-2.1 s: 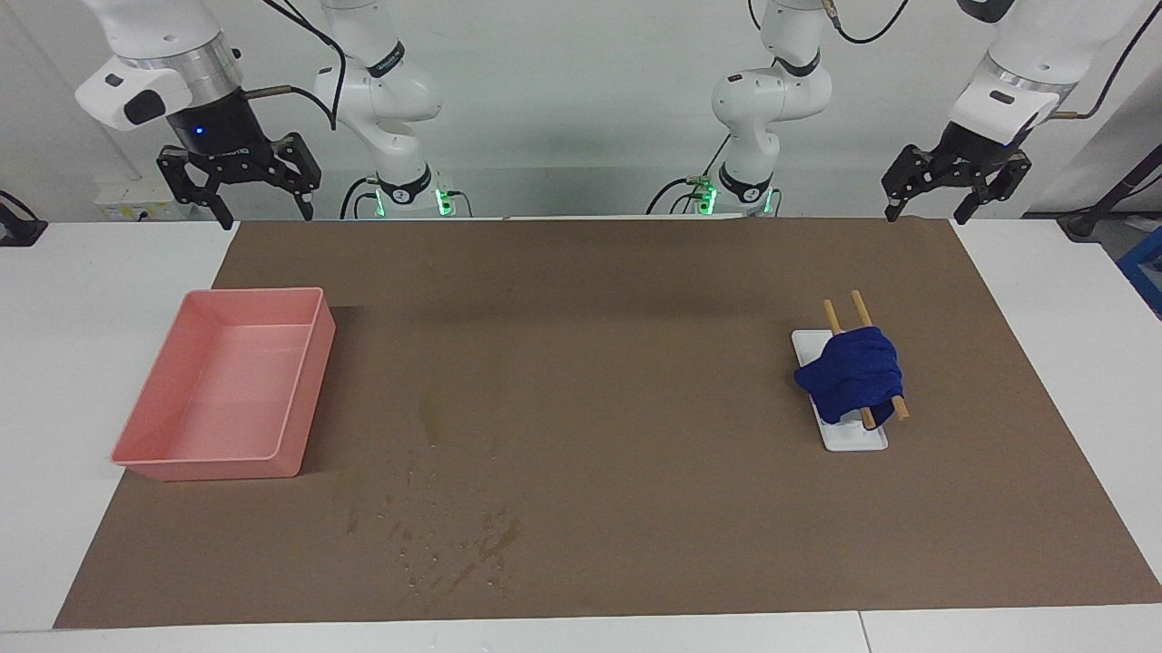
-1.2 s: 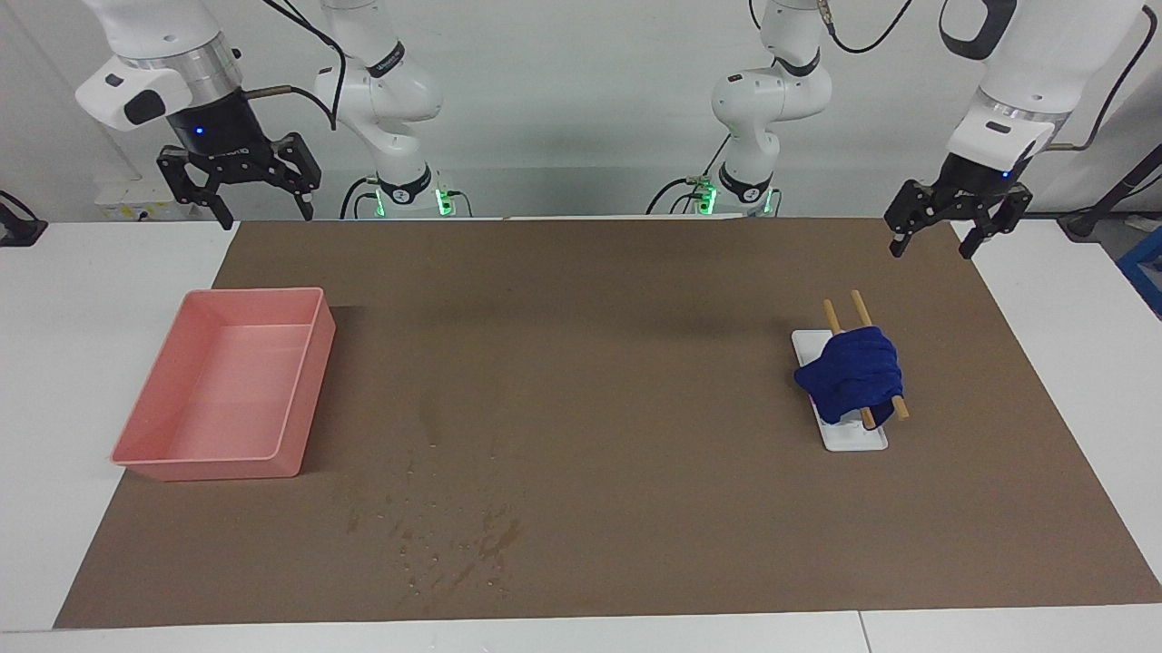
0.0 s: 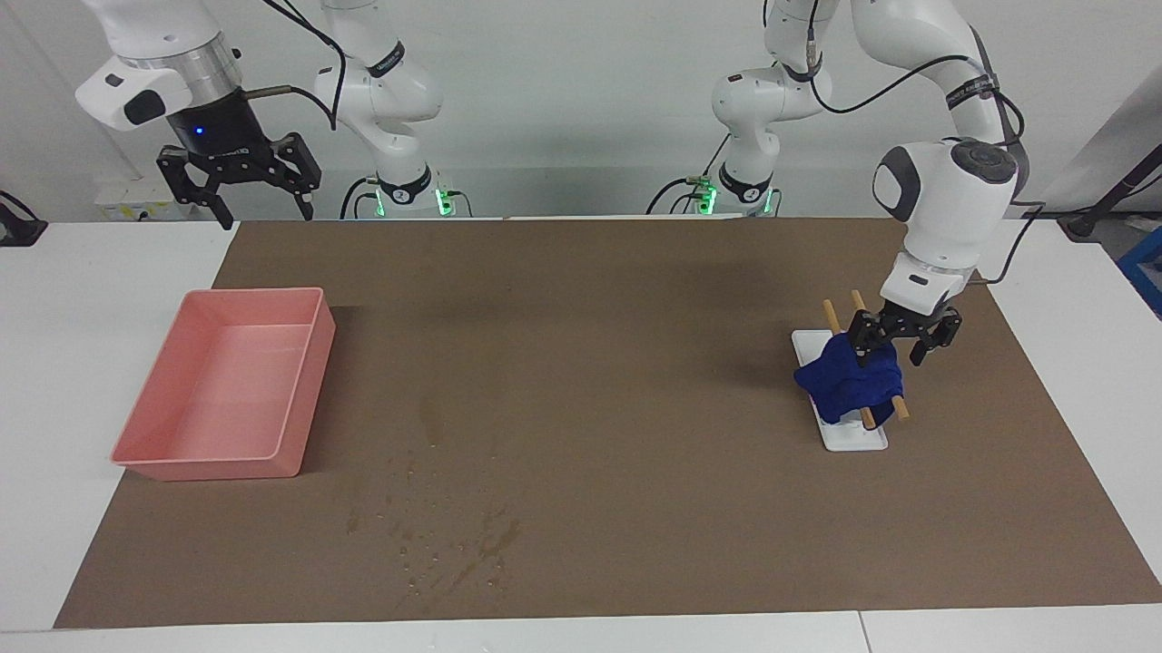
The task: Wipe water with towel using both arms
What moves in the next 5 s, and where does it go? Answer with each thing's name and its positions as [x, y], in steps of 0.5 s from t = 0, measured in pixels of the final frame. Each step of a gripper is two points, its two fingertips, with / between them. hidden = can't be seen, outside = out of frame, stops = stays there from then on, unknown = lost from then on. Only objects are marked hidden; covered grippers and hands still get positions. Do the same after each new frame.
blue towel: [852, 375] [850, 375] [855, 374] [800, 344] [706, 307] [627, 296] [575, 298] [535, 281] [513, 277] [518, 282] [505, 286]
robot's left gripper: [862, 366]/[905, 363] [887, 365]/[893, 364] [893, 352]/[897, 351] [839, 317]/[840, 315] [720, 277]/[719, 274] [641, 275]/[639, 271] [588, 265]/[586, 261] [550, 245]/[548, 242] [512, 231]/[510, 228] [515, 235]/[513, 232] [533, 247]/[523, 233]
robot's right gripper: [231, 225]/[305, 216] [231, 225]/[305, 216] [231, 225]/[305, 216] [231, 225]/[306, 216] [287, 239]/[358, 221] [413, 237]/[465, 231] [493, 243]/[509, 262] [498, 262]/[510, 288] [509, 266]/[522, 290] [519, 279]/[526, 284] [520, 277]/[525, 278]

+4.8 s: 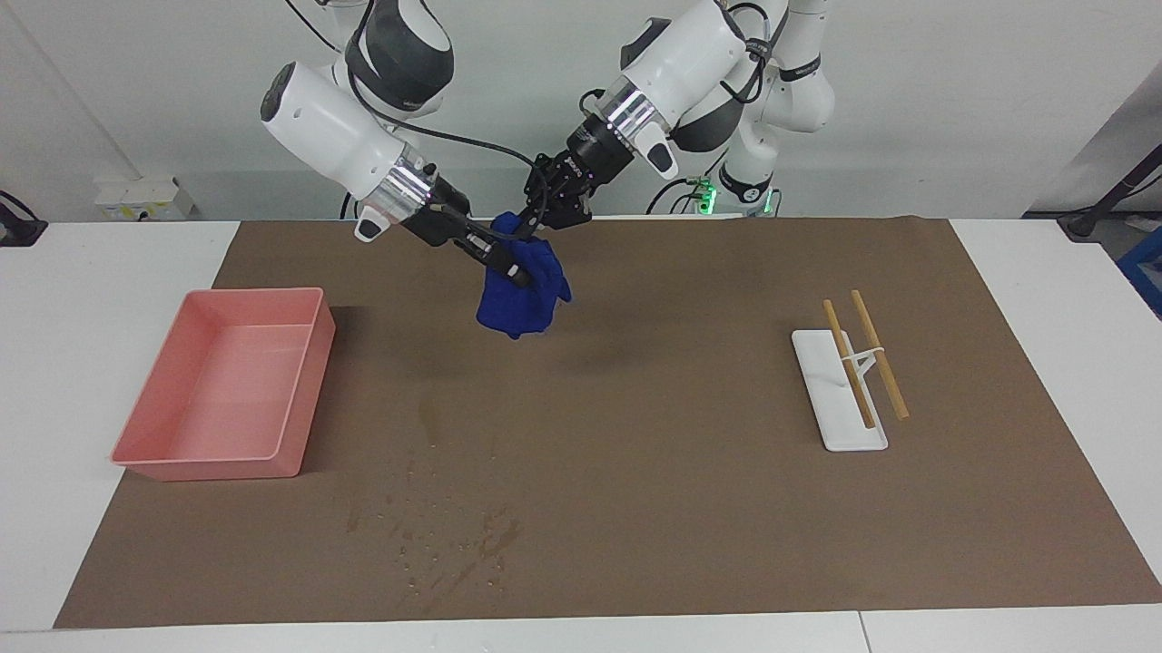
blue towel: [521, 281] [487, 292] [447, 317] [427, 396] [432, 413] [422, 442] [414, 463] [405, 446] [394, 395] [402, 382] [418, 401]
robot's left gripper: [518, 237]/[515, 232] [593, 281]/[576, 256] [721, 323]/[725, 306] [792, 302]/[849, 296] [839, 238]/[903, 240] [840, 232]/[903, 234] [857, 222]/[921, 225] stops
robot's right gripper: [521, 280]/[525, 282] [494, 281]/[501, 281] [432, 314]/[441, 312] [423, 390]/[431, 389] [433, 418]/[441, 416] [427, 450]/[436, 448] [412, 471]/[421, 469] [404, 455]/[413, 453] [380, 391]/[389, 390] [392, 379]/[401, 378] [411, 401]/[419, 400]

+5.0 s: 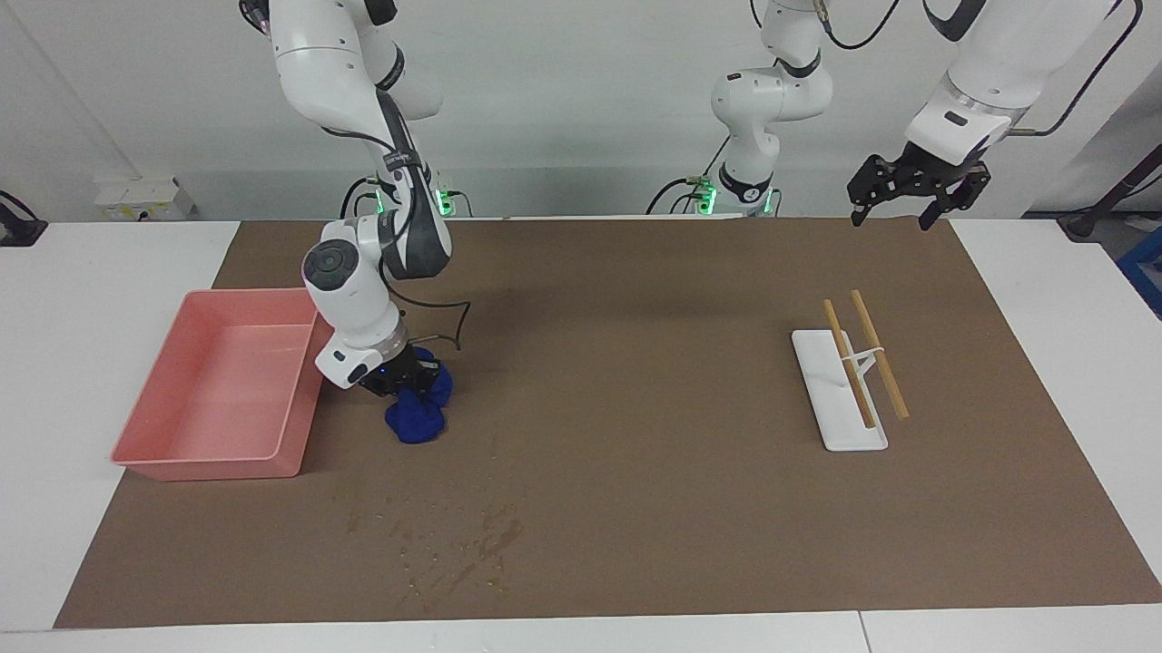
blue towel: [418, 401] [419, 409] [417, 437] [379, 413] [281, 351] [239, 375] [251, 389] [263, 397] stops
robot's right gripper: [410, 400]/[418, 399] [411, 419]/[419, 418] [413, 441]/[421, 439] [359, 411]/[368, 409] [237, 343]/[248, 340] [231, 384]/[240, 381] [215, 383]/[261, 367] [233, 311]/[300, 292] [278, 278]/[344, 264] [266, 281]/[335, 270] [273, 291]/[343, 280]

